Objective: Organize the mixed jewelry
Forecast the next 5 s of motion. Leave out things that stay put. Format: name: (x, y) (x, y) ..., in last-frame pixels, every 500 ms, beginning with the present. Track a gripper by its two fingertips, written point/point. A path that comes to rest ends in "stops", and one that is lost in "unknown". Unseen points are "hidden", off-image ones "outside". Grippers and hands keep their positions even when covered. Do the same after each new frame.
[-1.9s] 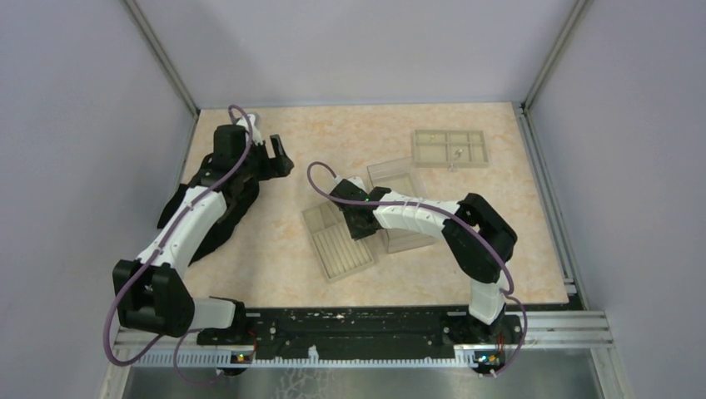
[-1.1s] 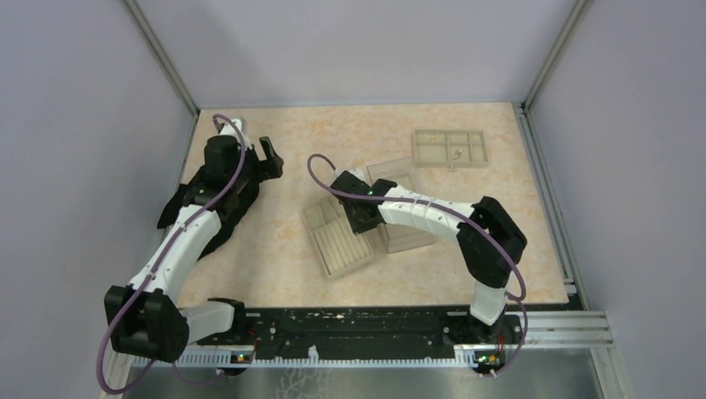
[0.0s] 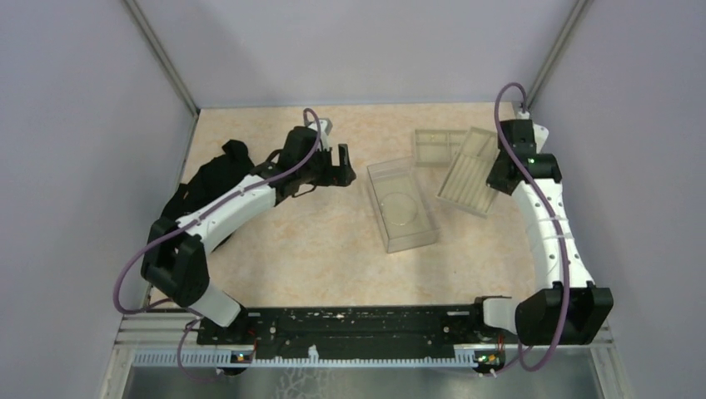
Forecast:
beige ring-slot drawer tray: (472, 171) (455, 207) (427, 213) (420, 209) (422, 223) (415, 212) (415, 217) (414, 219) (411, 220) stops
clear acrylic jewelry box: (402, 205) (397, 207) (392, 209) (368, 216) (367, 216) (366, 216) (365, 216) stops
robot's left gripper: (326, 174)/(353, 175) (336, 189)/(362, 189) (318, 180)/(342, 178) (320, 184)/(341, 180) (326, 187)/(345, 182) (325, 190)/(344, 184) (329, 196)/(348, 190) (333, 195)/(351, 190) (336, 198)/(354, 193) stops
robot's right gripper: (501, 186)/(502, 186) (491, 219)/(492, 219) (454, 219)/(455, 220) (447, 216)/(447, 216) (451, 226)/(451, 226) (440, 216)/(441, 216) (439, 222)/(439, 222) (436, 224)/(437, 224) (433, 224)/(434, 224) stops

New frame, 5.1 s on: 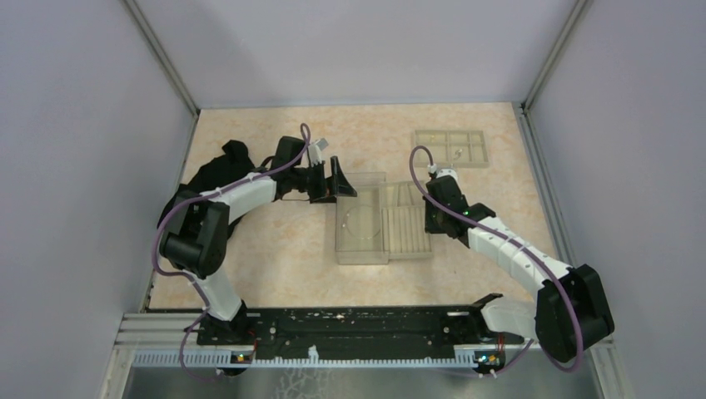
beige ring-slot drawer tray: (406, 220) (400, 223) (391, 225) (378, 226) (371, 226) stops
robot's left gripper: (339, 200)/(357, 194) (341, 201)/(359, 196) (341, 203)/(359, 197) (346, 207)/(364, 201) (344, 206)/(362, 201) (344, 206)/(362, 201) (344, 206)/(362, 201) (341, 198)/(360, 193) (333, 149)/(355, 148) (328, 160)/(351, 159) (325, 160)/(349, 160)
robot's right gripper: (430, 223)/(430, 223) (424, 225)/(424, 225) (413, 230)/(414, 230) (395, 225)/(396, 225) (395, 214)/(404, 215) (405, 225)/(405, 225) (393, 236)/(394, 236) (402, 227)/(403, 227) (461, 162)/(471, 168) (469, 157)/(477, 166) (466, 162)/(470, 167)

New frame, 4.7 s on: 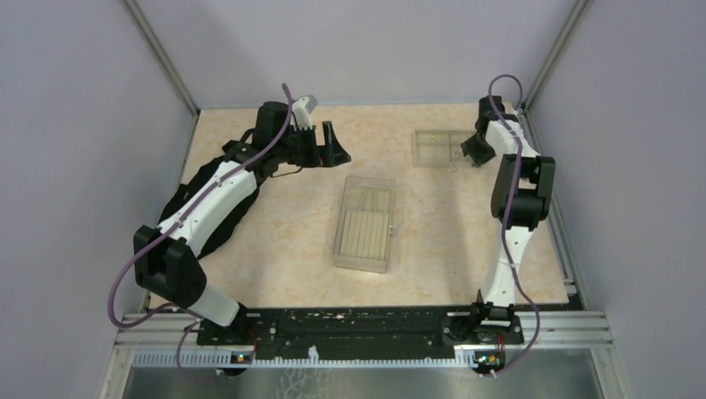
beige compartment tray with earrings: (450, 149) (441, 159) (443, 179) (435, 209) (424, 225) (420, 230) (417, 227) (416, 227) (413, 223) (407, 224) (404, 224)
robot's left gripper: (326, 158)/(350, 158) (324, 161)/(348, 161) (326, 165)/(349, 164) (329, 175)/(351, 174) (331, 190)/(352, 188) (335, 199)/(354, 197) (338, 201)/(357, 198) stops
robot's right gripper: (467, 157)/(474, 166) (468, 167)/(470, 168) (475, 182)/(476, 182) (468, 203)/(468, 204) (451, 210)/(452, 211) (444, 216)/(445, 216) (442, 212)/(442, 212) (438, 213)/(439, 213) (436, 206)/(436, 206) (431, 207)/(431, 207) (427, 207)/(427, 207)

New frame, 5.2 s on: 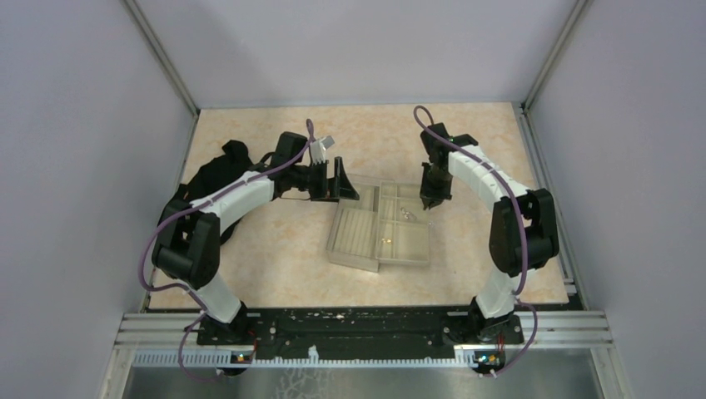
beige compartment tray with earrings: (403, 224) (400, 225) (401, 228) (403, 232) (402, 232) (399, 231) (389, 228) (373, 224) (361, 220) stops
robot's right gripper: (426, 208)/(427, 208) (426, 210)/(426, 210) (429, 211)/(430, 211) (433, 220)/(433, 220) (433, 223)/(433, 223) (432, 222)/(433, 223) (423, 220)/(423, 220) (400, 209)/(400, 209) (398, 204)/(409, 209) (402, 204)/(402, 204) (396, 194)/(405, 198)

